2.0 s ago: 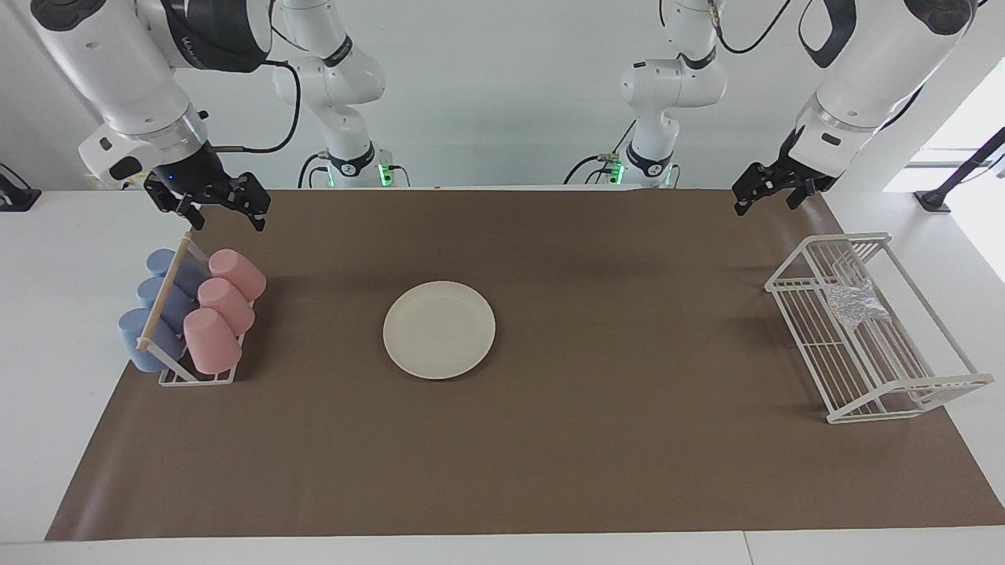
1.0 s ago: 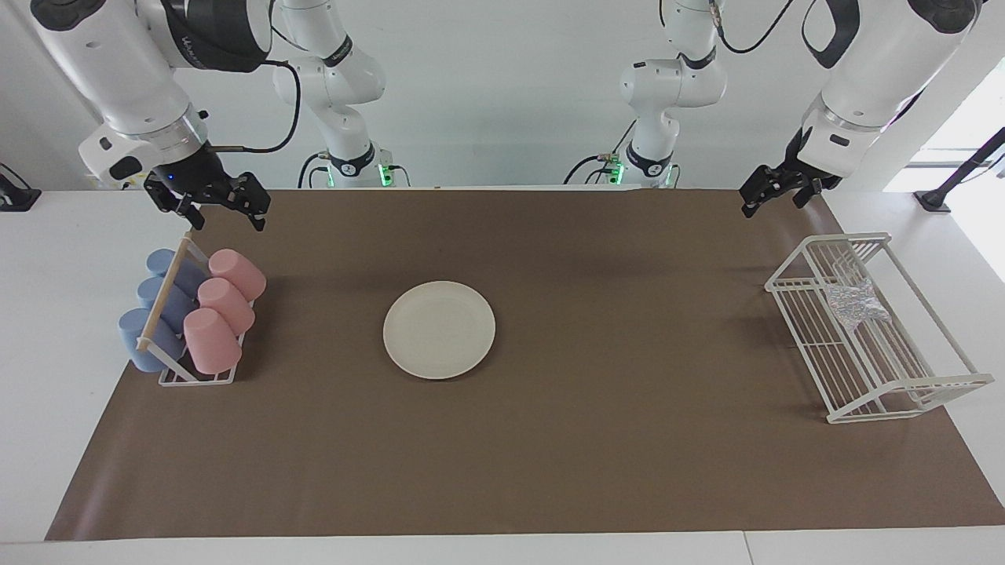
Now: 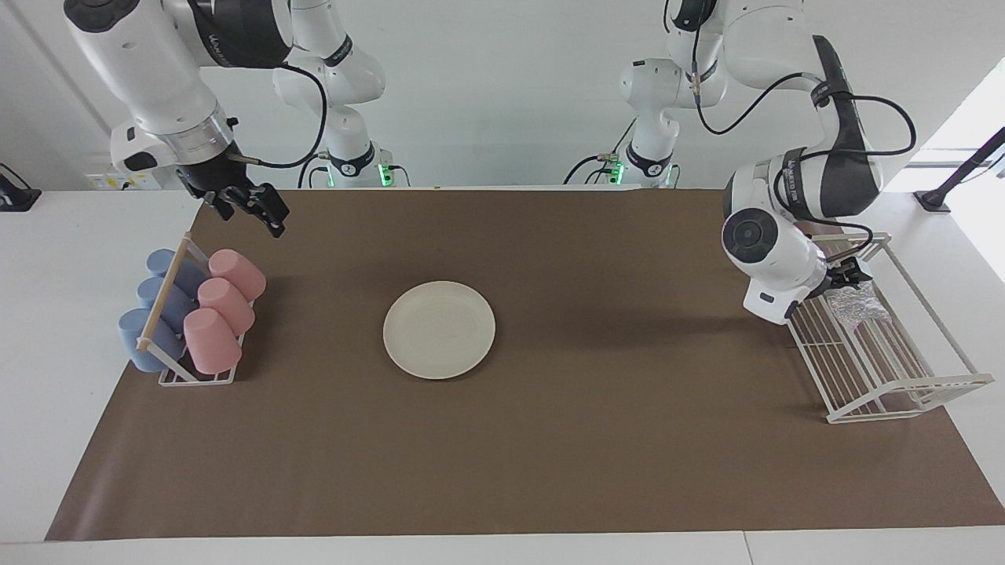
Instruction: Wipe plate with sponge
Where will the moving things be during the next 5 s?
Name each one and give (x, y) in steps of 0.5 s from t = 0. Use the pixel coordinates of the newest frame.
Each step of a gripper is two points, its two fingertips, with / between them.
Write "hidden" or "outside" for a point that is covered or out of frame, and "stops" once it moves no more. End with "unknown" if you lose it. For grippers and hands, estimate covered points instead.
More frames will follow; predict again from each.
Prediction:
silver mesh sponge: (854, 304) (854, 305) (857, 306) (854, 301) hidden (707, 238) (625, 217) (573, 198) (562, 193) stops
robot's left gripper: (803, 300)/(857, 283) (815, 305)/(862, 290) (839, 299)/(841, 298) (833, 289)/(835, 288) (750, 243)/(752, 242) (691, 223)/(692, 223) (625, 197)/(626, 198) (596, 184)/(596, 185) (586, 178)/(586, 179) stops
robot's right gripper: (234, 216)/(280, 233) (293, 196)/(324, 225) (350, 181)/(367, 218) (382, 171)/(395, 209) (385, 170)/(399, 208) (413, 168)/(424, 206) (474, 160)/(480, 196) (527, 154)/(532, 185) (552, 160)/(556, 191) (556, 169)/(559, 197) (563, 184)/(564, 189)

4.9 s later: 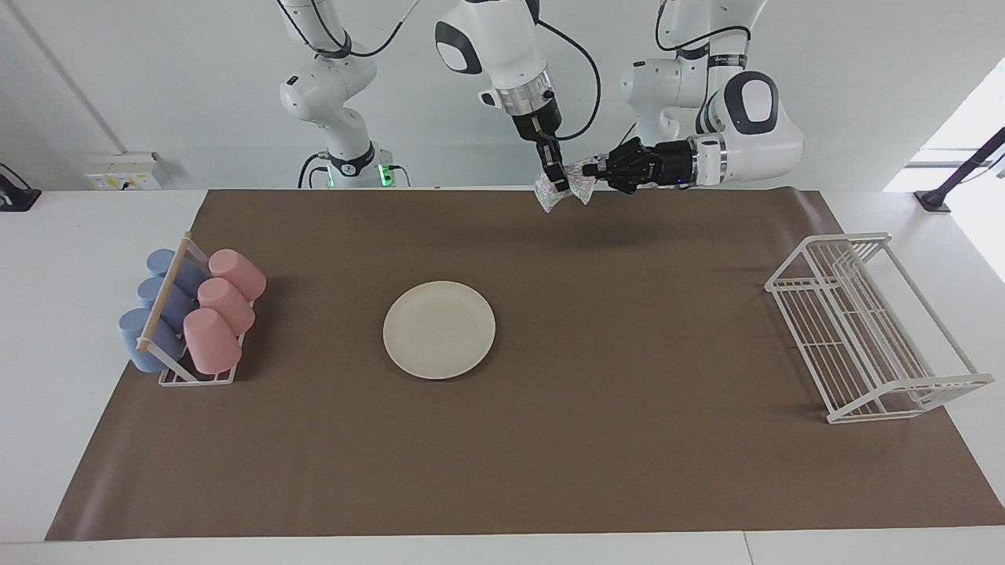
silver mesh sponge: (564, 187) (559, 190) (546, 202) (499, 243) (467, 300) (428, 327) (451, 320) (426, 331) (435, 328) (469, 302) (468, 261)
robot's left gripper: (586, 172)/(586, 173) (585, 169)/(585, 174) (595, 156)/(596, 184) (620, 170)/(631, 193) (655, 204)/(681, 215) (676, 221)/(712, 225) stops
robot's right gripper: (562, 180)/(564, 191) (562, 185)/(563, 188) (542, 204)/(543, 207) (473, 277)/(475, 280) (461, 311)/(463, 313) (413, 334)/(416, 336) (454, 319)/(456, 321) (428, 332)/(430, 334) (428, 332)/(430, 334) (467, 317)/(469, 319) (469, 284)/(471, 287)

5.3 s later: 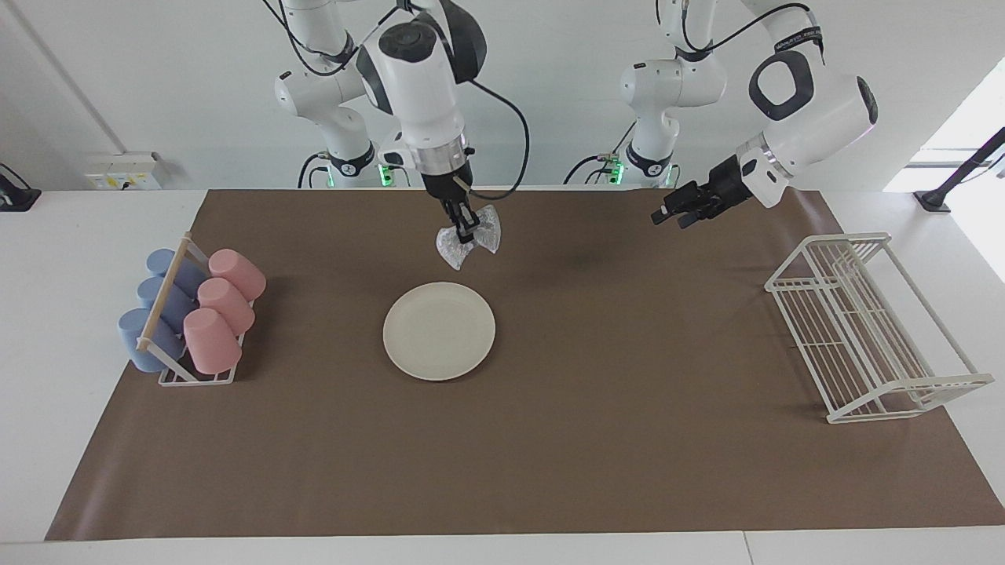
silver mesh sponge: (468, 237) (521, 188) (537, 184) (537, 184) (536, 184) (535, 184) (551, 193) (611, 220) (683, 238) (735, 237) (824, 254)
robot's left gripper: (656, 220)/(680, 224) (635, 199)/(639, 210) (593, 181)/(596, 193) (565, 173)/(569, 186) (553, 179)/(555, 182) (554, 180)/(554, 180) (568, 187)/(568, 187) (625, 219)/(626, 219) (699, 234)/(701, 233) (780, 222)/(783, 220) (854, 253)/(857, 251)
robot's right gripper: (465, 237)/(467, 240) (516, 186)/(518, 189) (534, 184)/(535, 187) (533, 184)/(535, 187) (533, 184)/(535, 187) (529, 182)/(534, 188) (455, 175)/(490, 196) (355, 194)/(403, 207) (253, 216)/(305, 219) (224, 221)/(279, 219) (231, 220)/(286, 218)

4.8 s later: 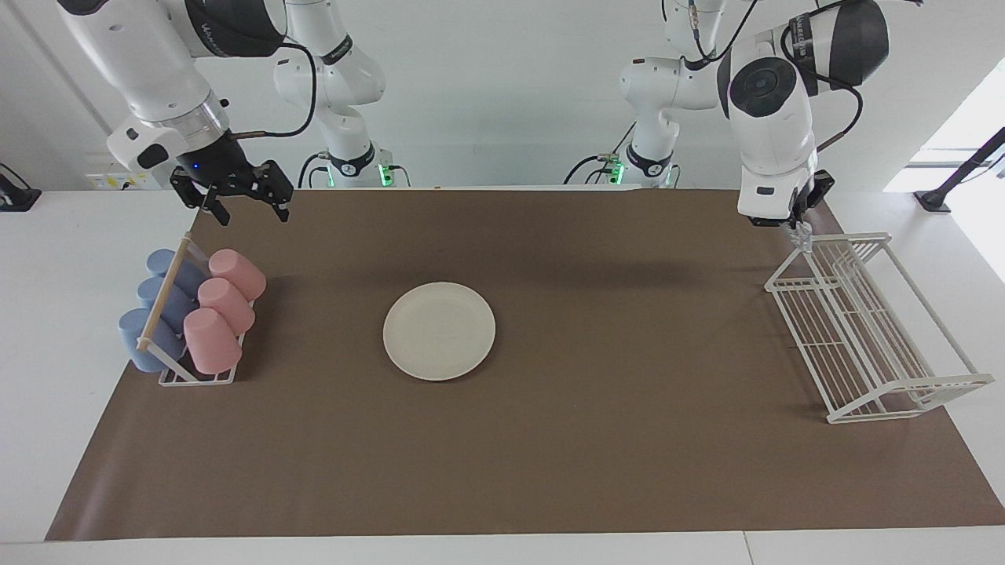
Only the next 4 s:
silver mesh sponge: (801, 235) (867, 287) (859, 302) stops
robot's left gripper: (840, 233)/(843, 231) (863, 279)/(867, 278) (847, 299)/(850, 297) (842, 306)/(855, 299) (820, 315)/(866, 287) (795, 292)/(842, 260) (772, 216)/(818, 197) (746, 212)/(791, 200) (744, 210)/(791, 201)

